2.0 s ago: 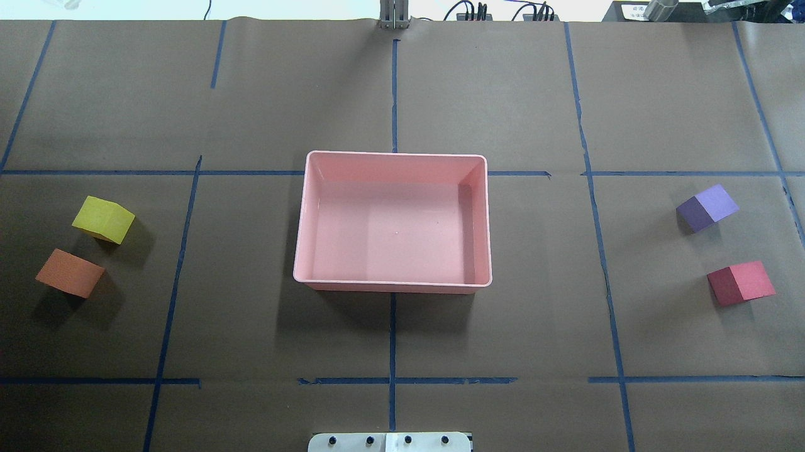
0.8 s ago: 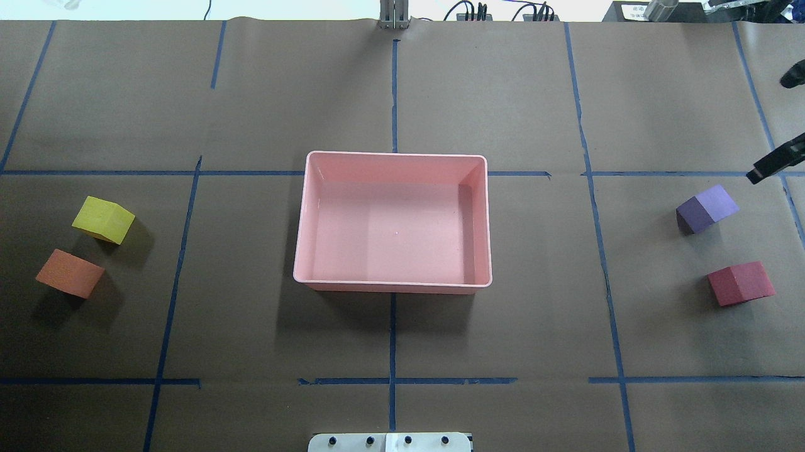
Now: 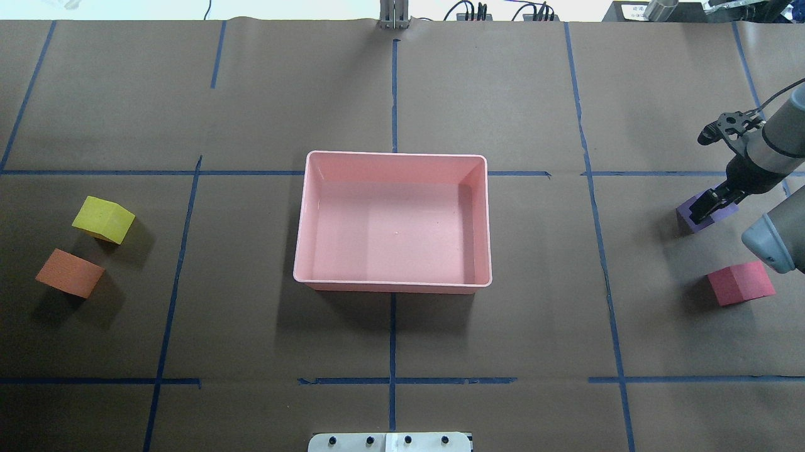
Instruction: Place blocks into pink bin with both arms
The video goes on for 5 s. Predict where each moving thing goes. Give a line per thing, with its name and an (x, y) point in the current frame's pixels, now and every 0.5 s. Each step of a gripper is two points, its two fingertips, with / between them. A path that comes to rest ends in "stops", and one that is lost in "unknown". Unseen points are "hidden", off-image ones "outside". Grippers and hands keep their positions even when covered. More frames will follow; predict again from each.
purple block: (707, 208) (691, 201) (600, 162) (507, 157) (430, 177) (436, 194) (453, 200) stops
yellow block: (103, 220) (103, 220) (103, 220) (103, 220) (103, 220) (103, 220) (103, 220) (103, 220) (103, 220) (106, 220) (120, 215)
robot's left gripper: outside outside outside outside outside outside outside/(25, 193) (49, 199)/(91, 209) (75, 214)/(116, 225) (86, 222)/(126, 234) (109, 223)/(133, 230)
robot's right gripper: (694, 221)/(729, 204) (679, 209)/(702, 198) (587, 168)/(613, 164) (482, 150)/(512, 154) (392, 179)/(424, 188) (378, 189)/(429, 199) (441, 167)/(496, 169) (491, 160)/(546, 159) (500, 163)/(555, 163) (504, 165)/(558, 165) (521, 162)/(575, 158)

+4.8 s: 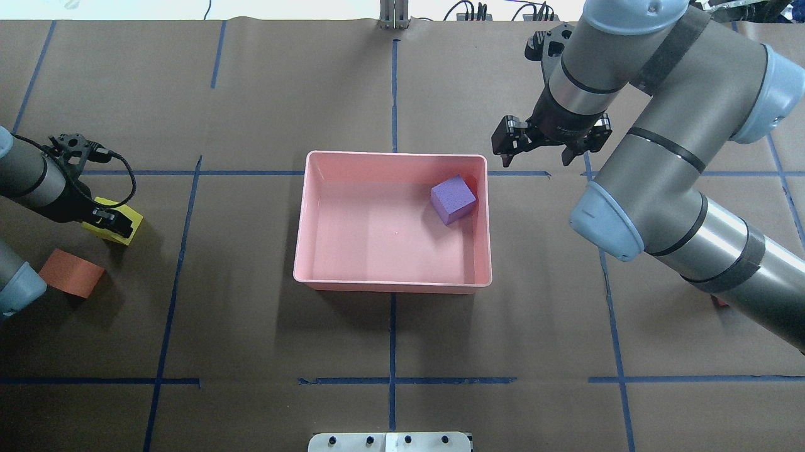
yellow block: (112, 221) (136, 202) (203, 178) (287, 194) (367, 238) (404, 252) stops
red block: (740, 284) (740, 284) (740, 284) (740, 284) (740, 284) (740, 284) (740, 284) (740, 284) (697, 261) (635, 222) (499, 190)
robot's left gripper: (103, 225)/(130, 233) (127, 210)/(151, 215) (184, 177)/(212, 178) (281, 195)/(313, 191) (305, 221)/(359, 214) (306, 222)/(361, 216) (306, 222)/(360, 215) (303, 223)/(357, 217) (296, 226)/(350, 221) (257, 216)/(309, 224) (189, 199)/(236, 218)
robot's right gripper: (509, 163)/(563, 161) (569, 164)/(623, 156) (692, 186)/(741, 169) (780, 234)/outside (780, 257)/outside (737, 269)/(783, 260) (726, 283)/(770, 273) (719, 291)/(755, 282) (681, 268)/(708, 261) (583, 209)/(614, 207) (479, 188)/(515, 191)

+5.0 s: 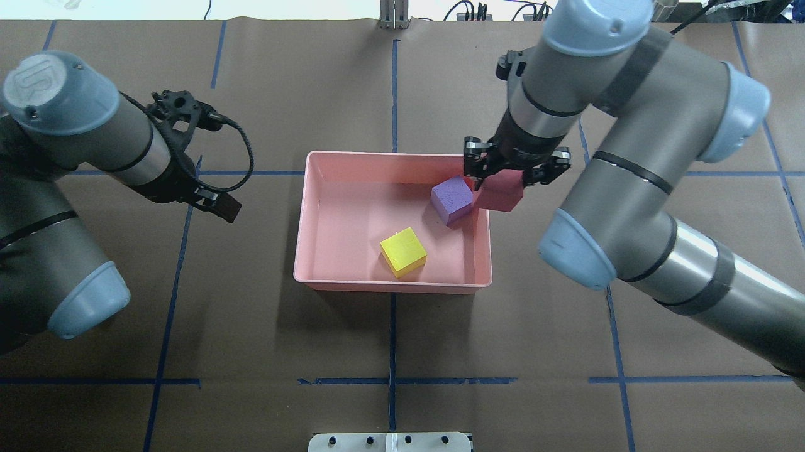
red block: (499, 190) (421, 196) (402, 194) (389, 193) stops
orange block: hidden (70, 274) (70, 274) (70, 274) (70, 274) (70, 274) (69, 274) (67, 274) (69, 273) (78, 262) (146, 248)
robot's left gripper: (189, 199)/(236, 218) (110, 228)/(153, 249) (51, 259)/(94, 279) (38, 261)/(81, 279) (36, 262)/(80, 278) (37, 263)/(81, 278) (43, 262)/(86, 276) (48, 265)/(85, 277) (60, 266)/(86, 275) (77, 248)/(104, 257) (147, 204)/(179, 209)
robot's right gripper: (479, 188)/(515, 191) (403, 186)/(444, 193) (390, 186)/(443, 194) (393, 187)/(446, 195) (398, 189)/(451, 197) (403, 192)/(456, 199) (410, 194)/(463, 201) (432, 182)/(486, 187) (500, 146)/(553, 145) (619, 123)/(669, 111) (771, 142)/outside

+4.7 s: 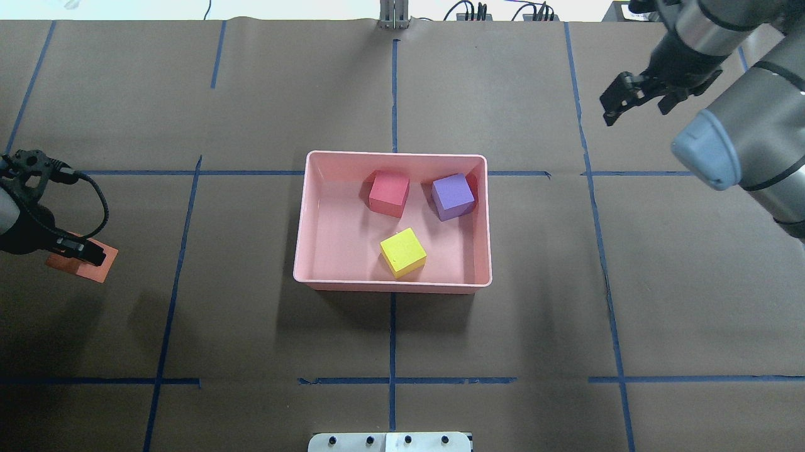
orange block: (82, 257) (178, 243) (274, 229) (318, 224) (337, 221) (354, 215) (344, 207) stops
robot's left gripper: (93, 235)/(121, 243) (180, 199)/(214, 202) (278, 215)/(311, 214) (307, 217)/(343, 217) (274, 208)/(330, 212) (162, 159)/(214, 175) outside/(12, 157) outside outside outside outside
robot's right gripper: (665, 122)/(713, 108) outside outside outside outside outside outside stops

